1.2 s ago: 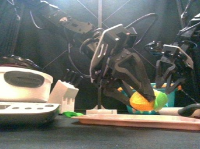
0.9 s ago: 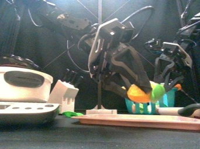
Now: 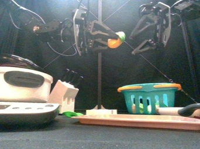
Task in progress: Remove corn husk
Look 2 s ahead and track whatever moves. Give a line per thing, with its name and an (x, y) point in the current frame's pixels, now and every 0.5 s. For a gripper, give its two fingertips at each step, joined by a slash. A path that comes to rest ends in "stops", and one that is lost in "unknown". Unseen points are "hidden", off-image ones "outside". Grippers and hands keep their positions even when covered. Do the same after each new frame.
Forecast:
yellow toy corn with green husk: (116, 40) (115, 47) (115, 51) (114, 52) (114, 53)
left gripper: (118, 37)/(114, 47) (118, 46)/(113, 53) (117, 51)/(113, 56) (116, 51)/(112, 57) (116, 52)/(112, 58)
right gripper: (130, 38)/(132, 54) (122, 38)/(127, 54) (115, 40)/(121, 56) (114, 45)/(120, 54) (114, 46)/(121, 52)

